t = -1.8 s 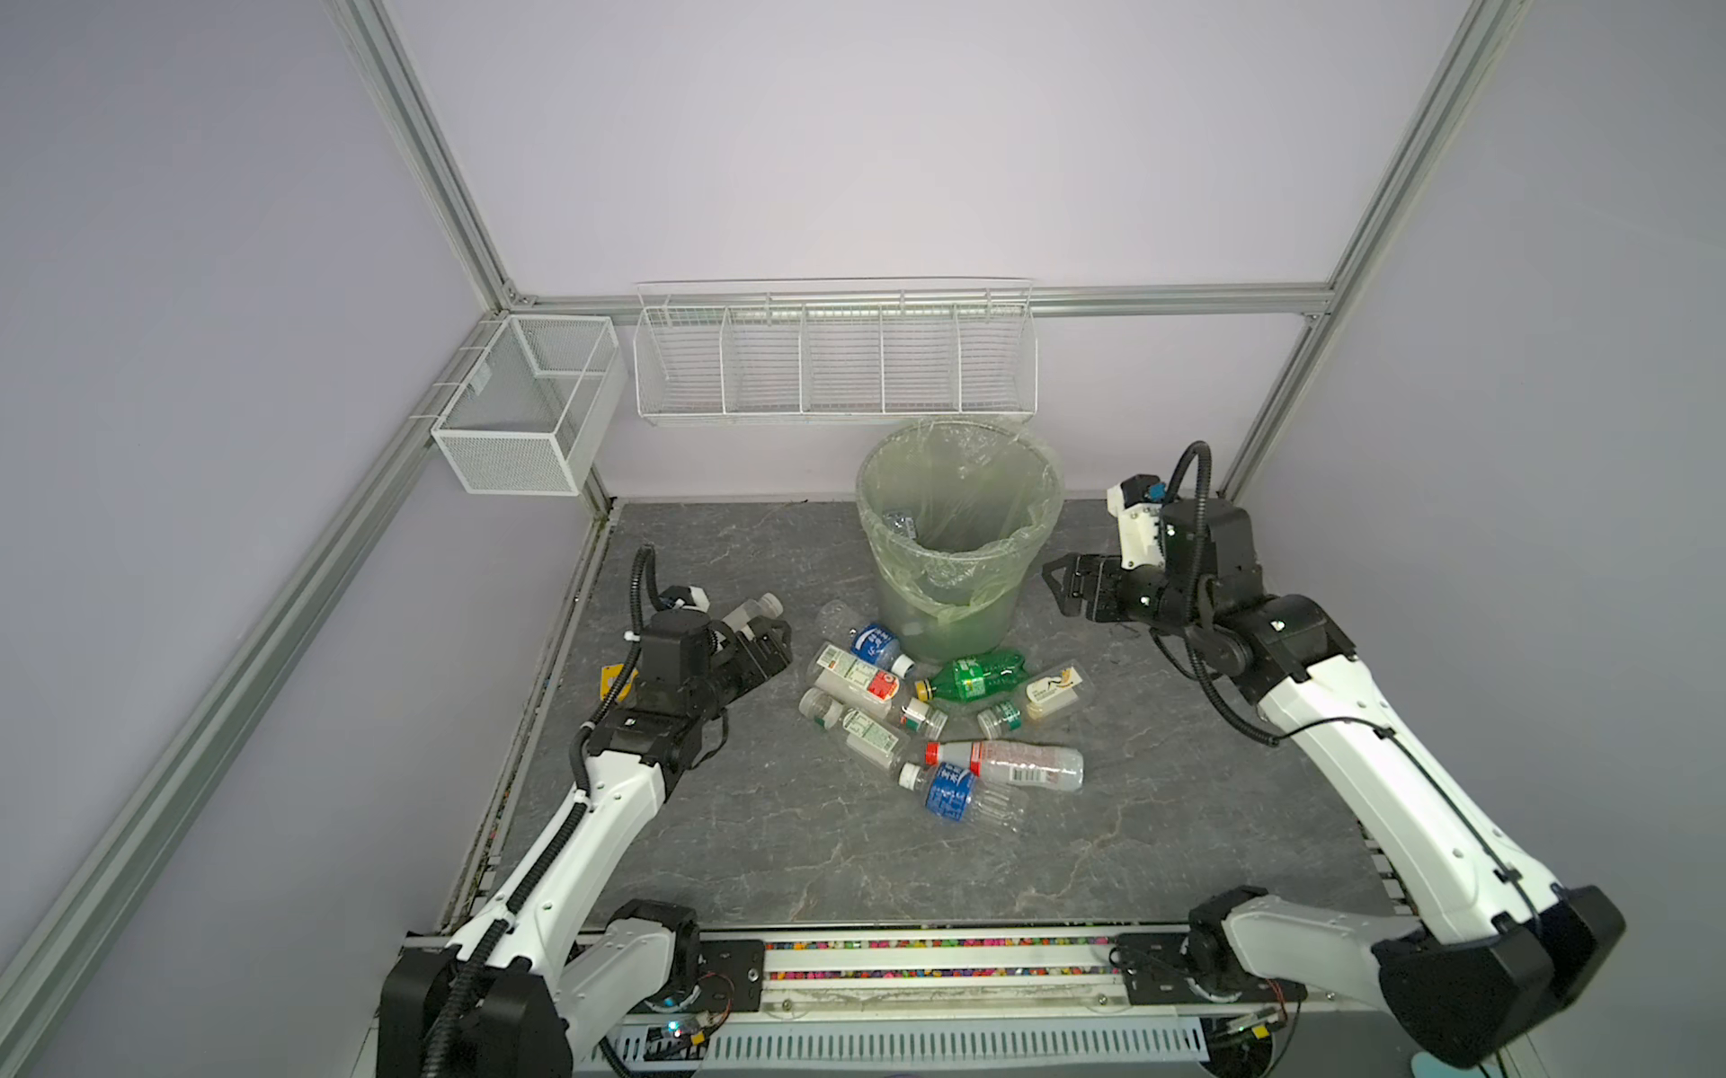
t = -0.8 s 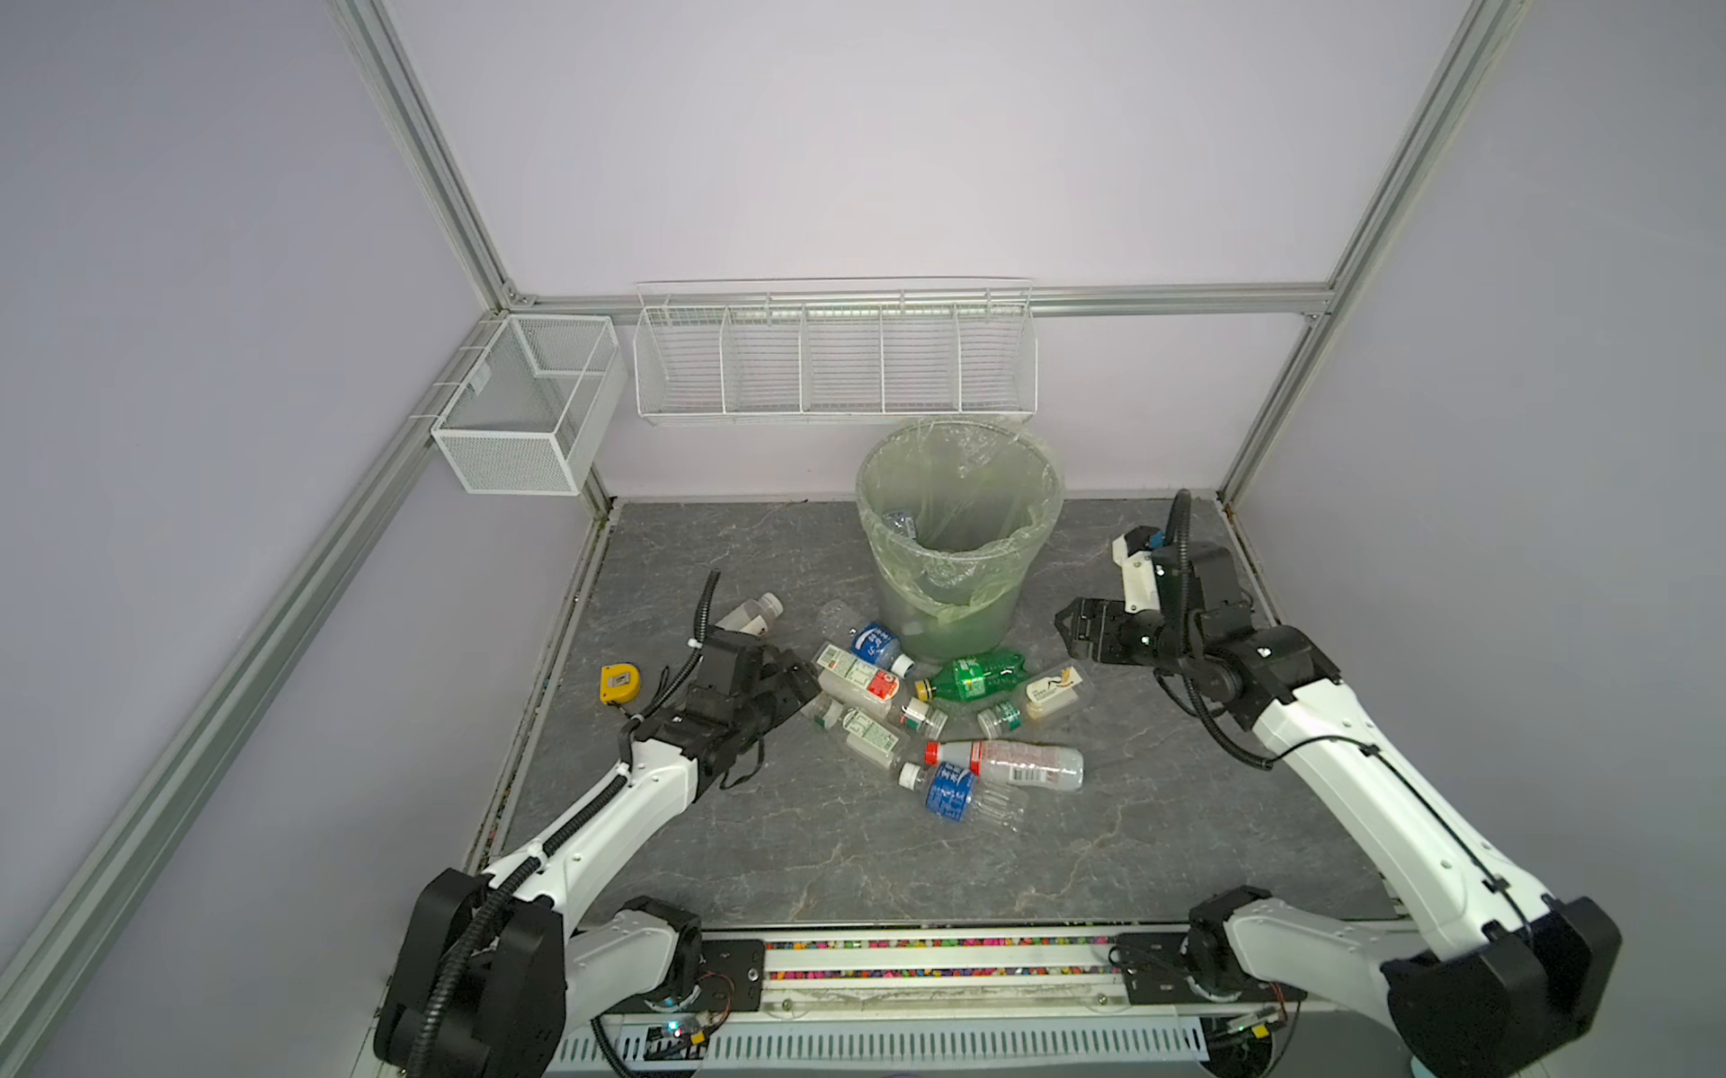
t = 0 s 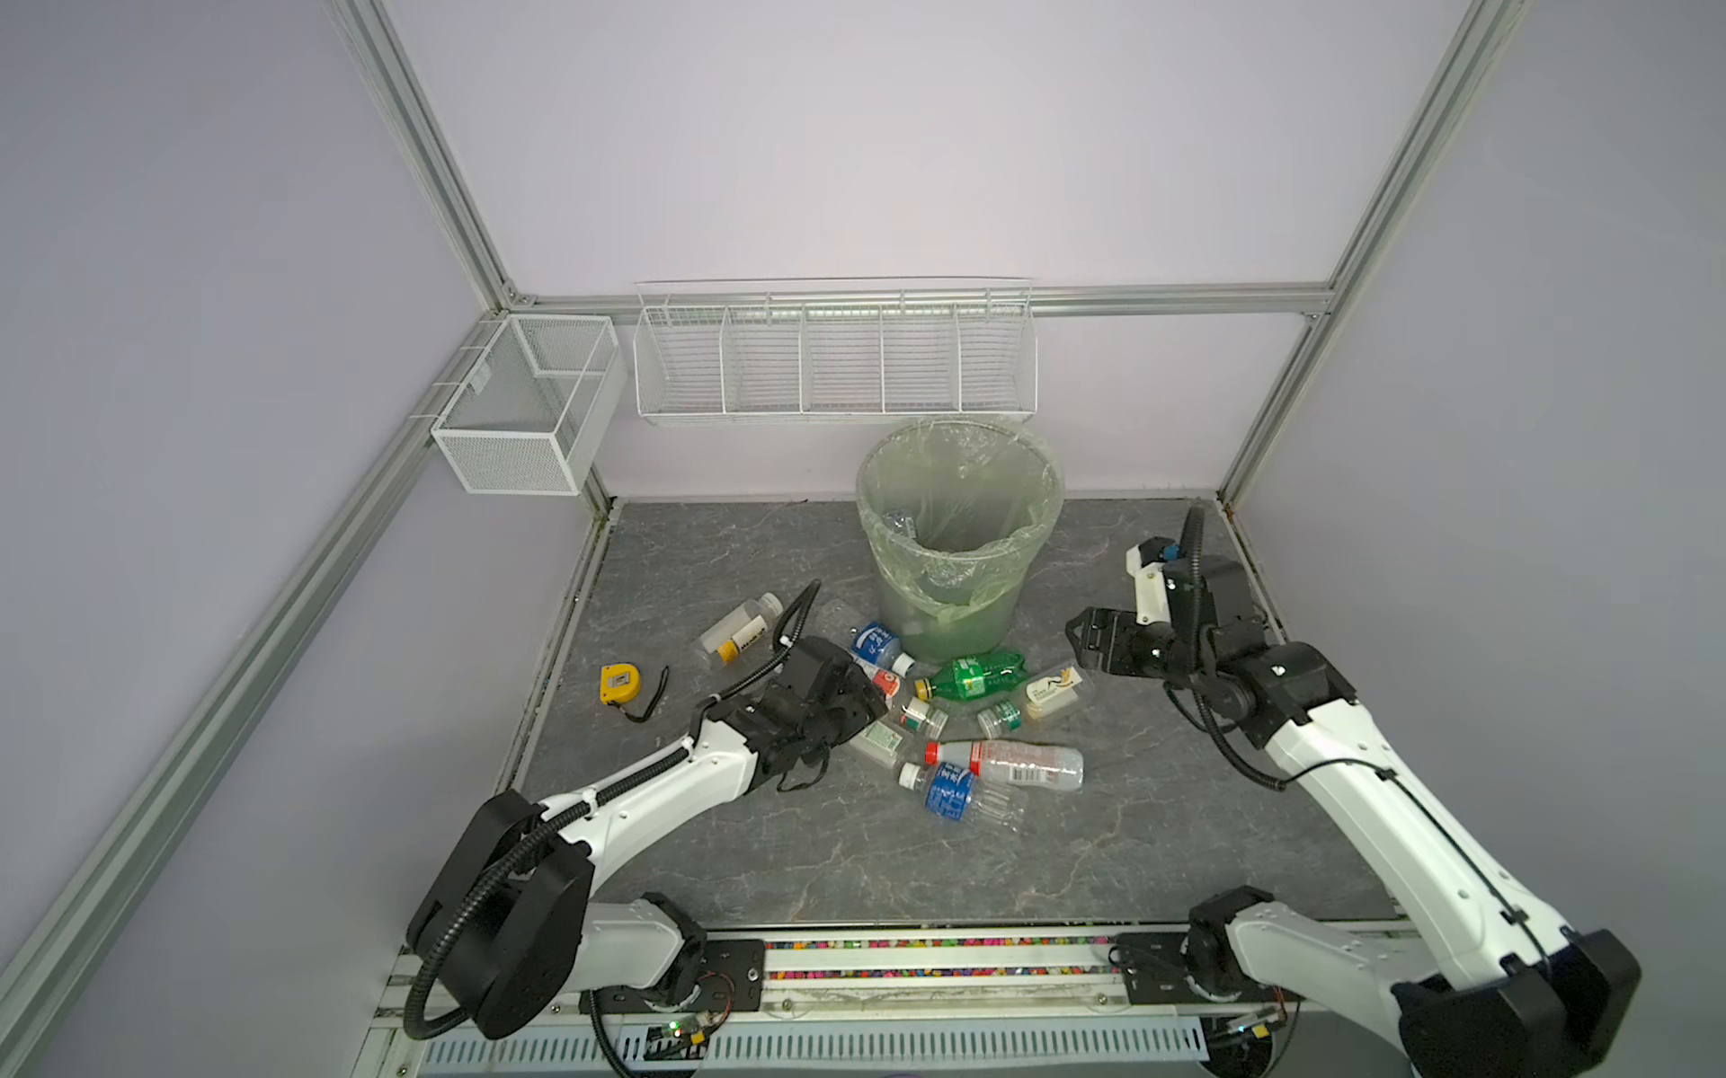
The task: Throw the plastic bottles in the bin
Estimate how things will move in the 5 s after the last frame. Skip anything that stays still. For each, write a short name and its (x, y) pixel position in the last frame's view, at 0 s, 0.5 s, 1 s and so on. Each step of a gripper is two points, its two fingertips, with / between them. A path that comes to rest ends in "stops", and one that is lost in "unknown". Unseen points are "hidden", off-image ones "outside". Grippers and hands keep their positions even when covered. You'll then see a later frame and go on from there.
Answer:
clear bottle with pale label: (858, 730) (871, 733) (874, 733) (880, 735) (865, 751) (834, 774) (822, 780) (815, 774) (804, 743) (795, 697) (806, 613)
robot's left gripper: (835, 730)/(882, 695) (845, 738)/(888, 707) (839, 755)/(883, 723) (861, 749)/(902, 717) (843, 762)/(881, 733) (805, 779)/(849, 751) (788, 800)/(834, 776) (789, 787)/(827, 768) (778, 747)/(814, 726) (773, 713)/(809, 693) (793, 629)/(828, 608)

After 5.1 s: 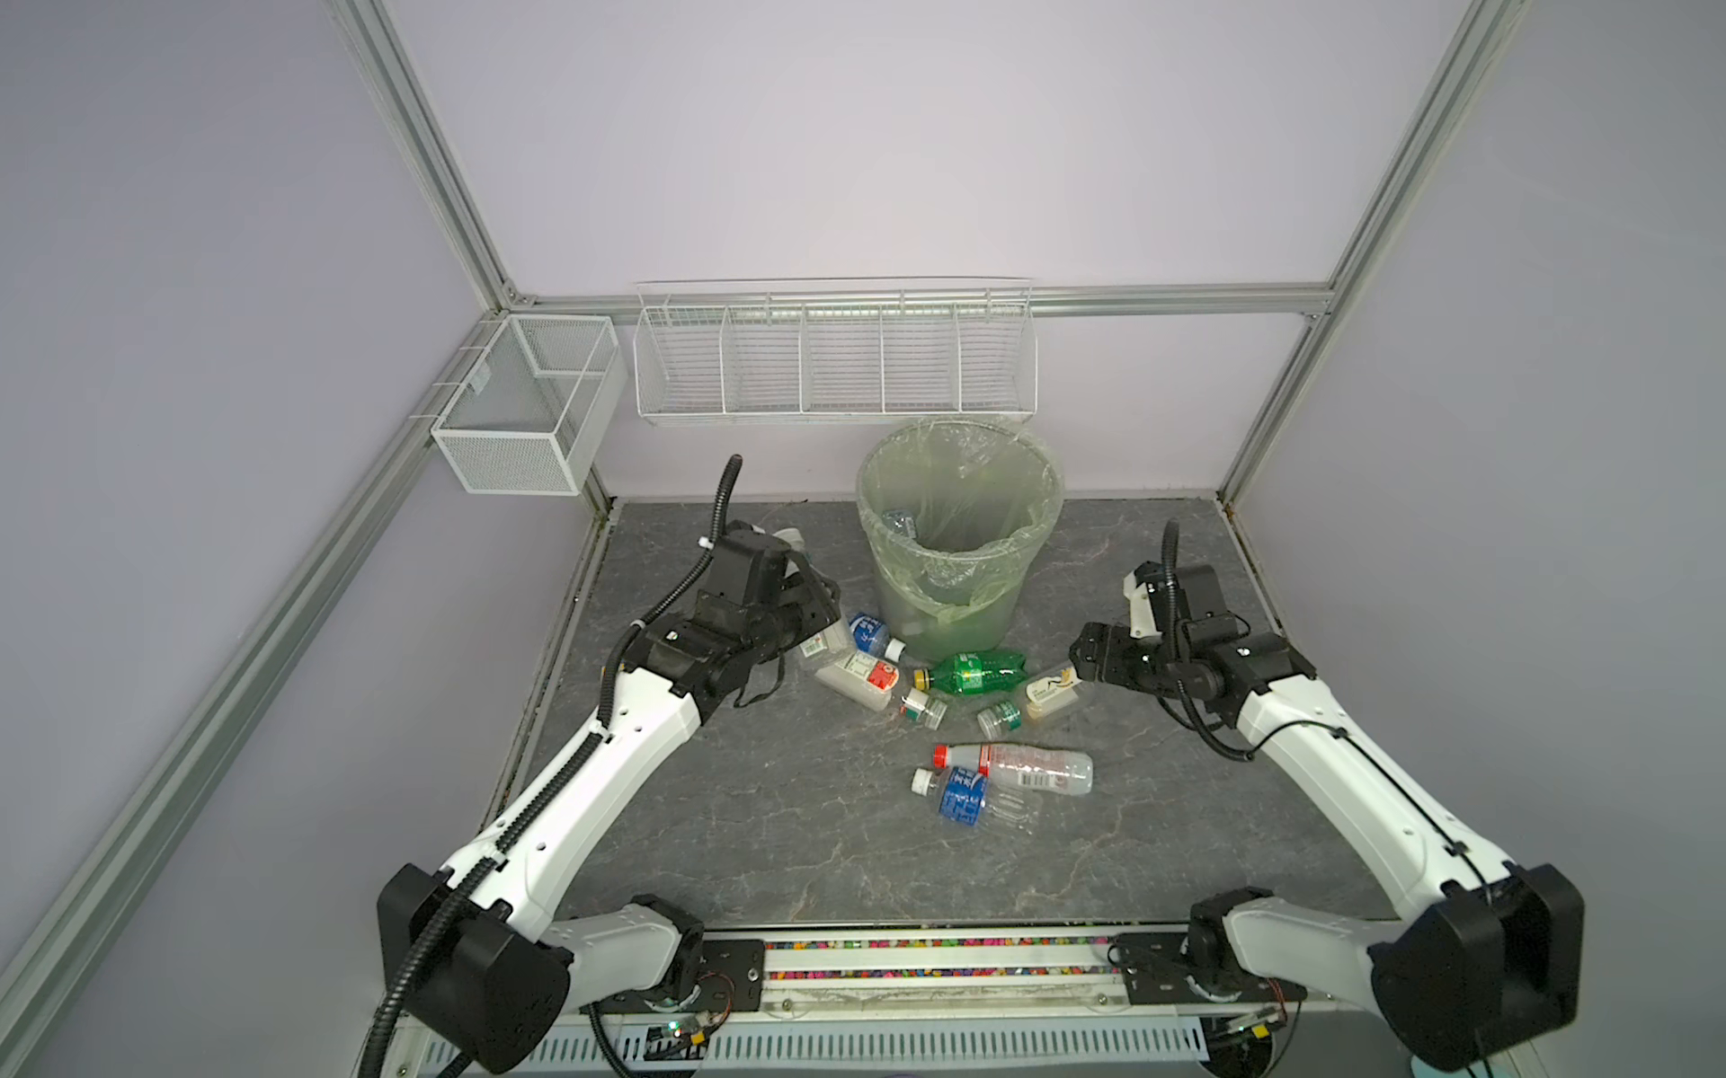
clear bottle with pale label: (809, 593) (839, 524) (844, 523) (863, 486) (926, 492) (943, 514) stops
robot's left gripper: (801, 611)/(835, 590) (833, 524)/(866, 503) (842, 533)/(875, 514) (830, 543)/(863, 523) (905, 463)/(958, 425) (899, 427)/(959, 392) (809, 509)/(883, 492) (762, 569)/(834, 551) (770, 614)/(838, 596) (780, 666)/(840, 643) (786, 671)/(844, 647)
robot's right gripper: (1071, 652)/(1129, 664) (1073, 652)/(1131, 664) (1076, 651)/(1134, 664) (1083, 653)/(1142, 665) (1099, 660)/(1160, 672) (1105, 667)/(1167, 680) (1095, 672)/(1156, 688) (1086, 671)/(1143, 697) (1073, 675)/(1127, 707) (1062, 668)/(1113, 706) (1042, 667)/(1092, 705)

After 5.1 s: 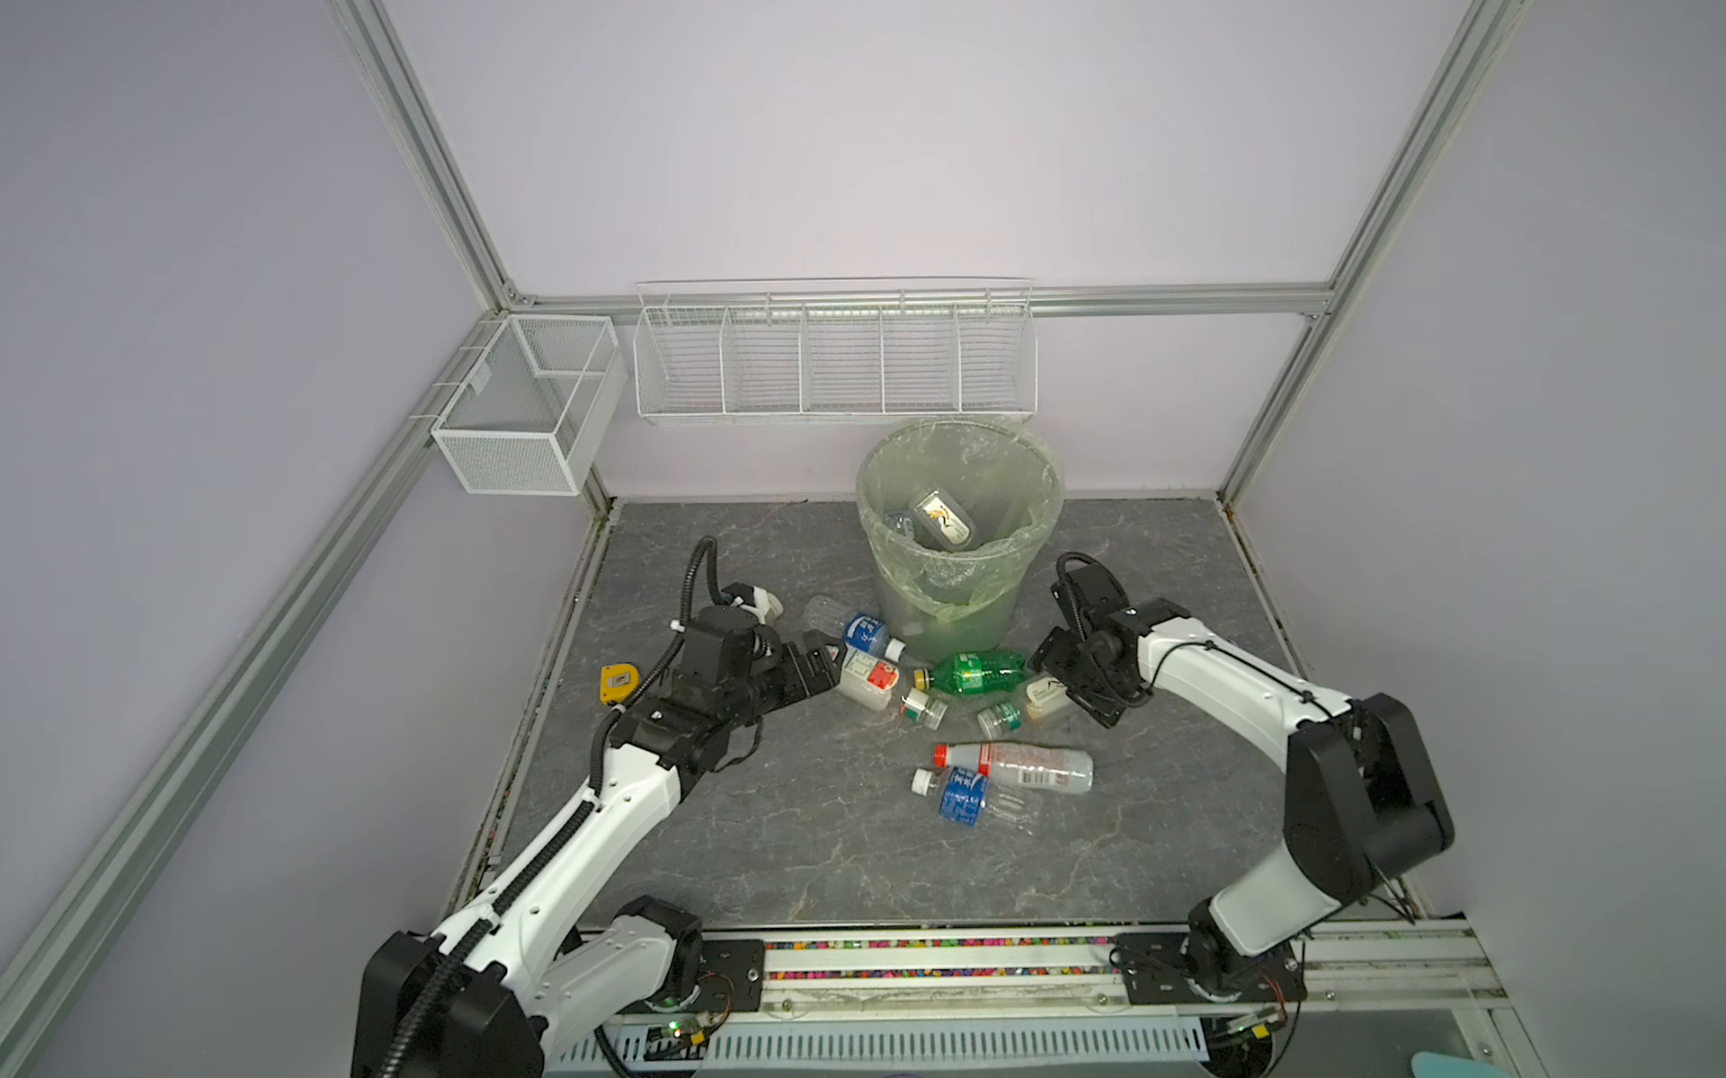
clear bottle with cream label and green band: (1033, 701) (1030, 701) (1032, 703) (1040, 710) (1054, 702) (1072, 694) (1091, 693) (1104, 682) (1119, 651) (1115, 619) (1108, 589)
robot's right gripper: (1041, 670)/(1090, 708) (1038, 669)/(1090, 710) (1039, 672)/(1085, 710) (1050, 674)/(1082, 703) (1070, 663)/(1097, 692) (1101, 644)/(1127, 675) (1098, 640)/(1131, 662) (1105, 623)/(1139, 641) (1122, 601)/(1156, 614) (1114, 565)/(1146, 574) (1105, 537)/(1135, 545)

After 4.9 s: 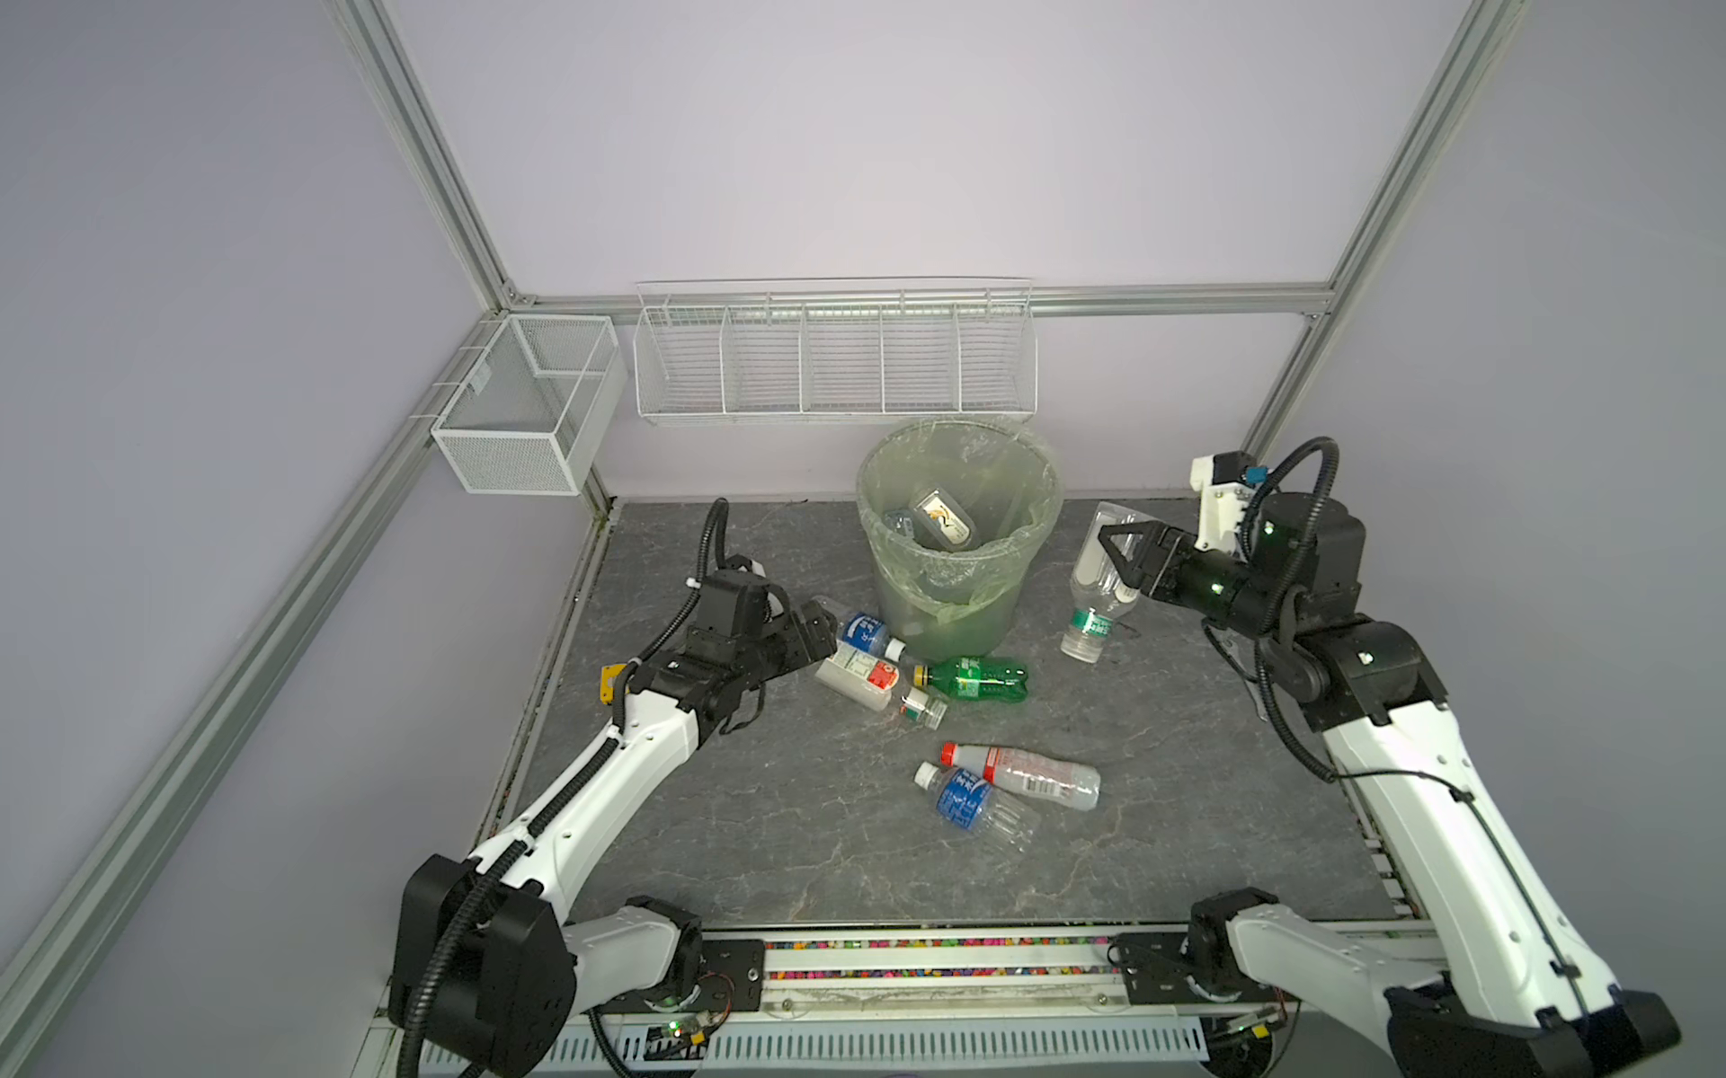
clear bottle with cream label and green band: (1103, 579) (1122, 614) (1027, 503) (968, 495) (947, 531) stops
robot's left gripper: (772, 647)/(833, 622) (762, 653)/(822, 626) (758, 654)/(818, 626) (739, 654)/(799, 623) (729, 655)/(788, 621) (716, 633)/(778, 603) (701, 614)/(768, 592) (698, 599)/(765, 587) (704, 612)/(768, 605) (708, 616)/(771, 610) (720, 636)/(777, 628)
robot's right gripper: (1102, 532)/(1131, 541) (1119, 566)/(1150, 573) (1047, 432)/(1076, 441) (997, 426)/(1046, 442) (1047, 514)/(1101, 522) (1056, 579)/(1112, 583) (1073, 617)/(1129, 620) (1080, 634)/(1137, 635) stops

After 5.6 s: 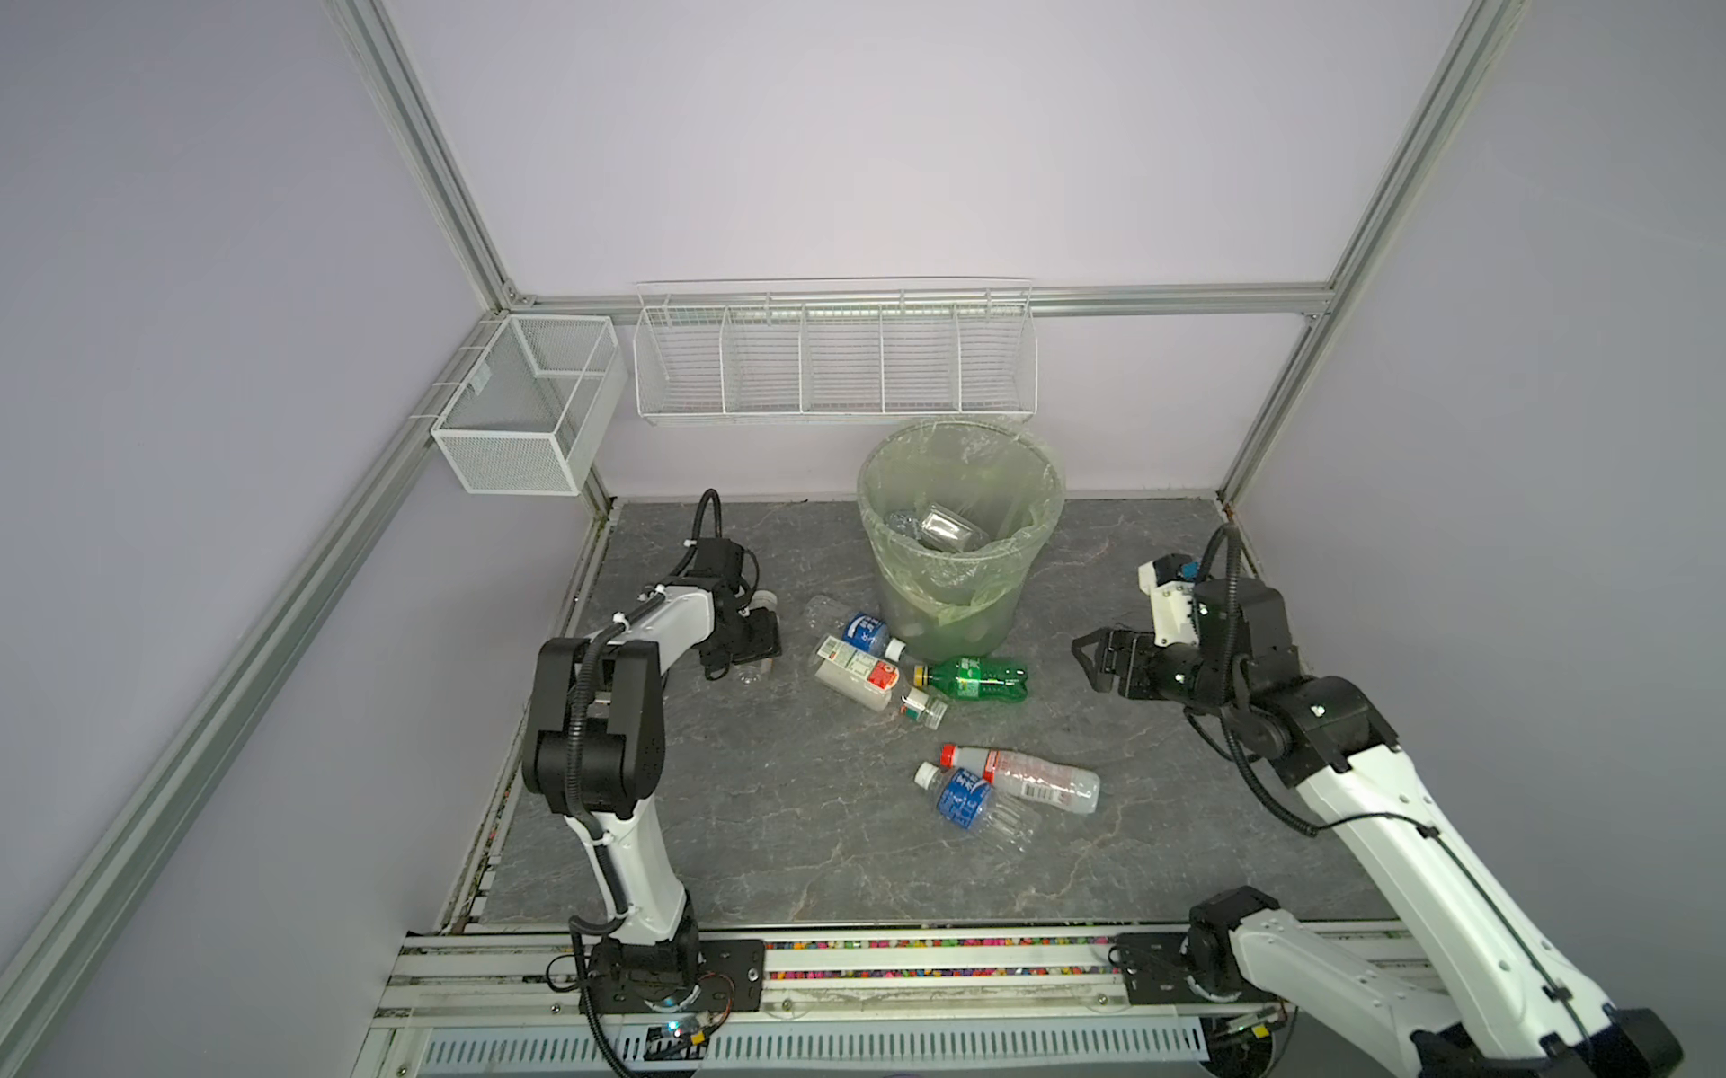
clear bottle with orange label: (758, 636) (756, 626) (758, 606) (761, 586) (766, 563) (786, 533) (817, 506) (828, 517) (849, 529) (889, 530) (928, 531)
robot's left gripper: (738, 659)/(781, 649) (745, 653)/(780, 644) (746, 630)/(781, 619) (751, 614)/(785, 602) (756, 594)/(791, 581) (776, 560)/(810, 548) (816, 536)/(849, 528) (813, 564)/(847, 556) (859, 505)/(895, 497) (888, 465)/(950, 446) (862, 466)/(930, 461)

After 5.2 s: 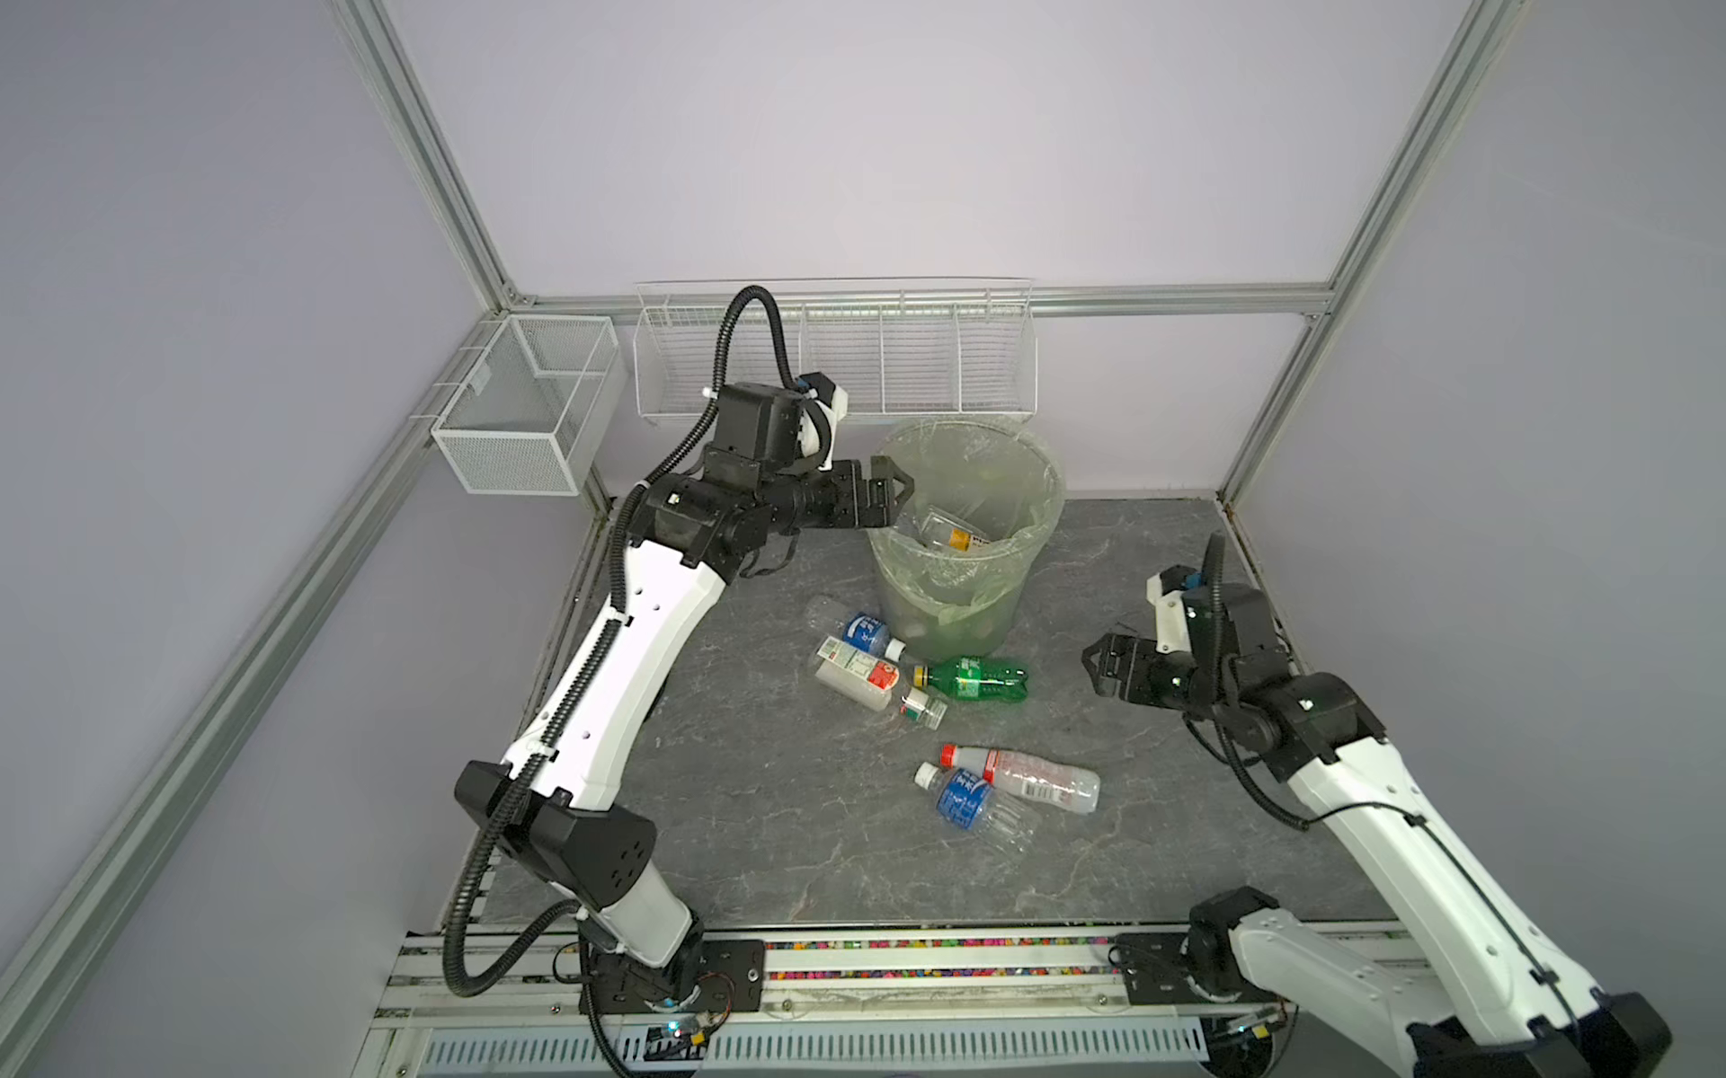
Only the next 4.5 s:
robot's left gripper: (844, 489)/(914, 488) (774, 542)/(842, 529) (763, 583)/(831, 572) (760, 624)/(827, 611) (773, 646)/(835, 629) (779, 662)/(838, 644) stops
robot's right gripper: (1085, 656)/(1144, 665) (1078, 662)/(1135, 667) (1081, 680)/(1138, 677) (1054, 722)/(1110, 708) (1025, 767)/(1081, 747) (1012, 778)/(1067, 756) (1007, 780)/(1062, 758) stops

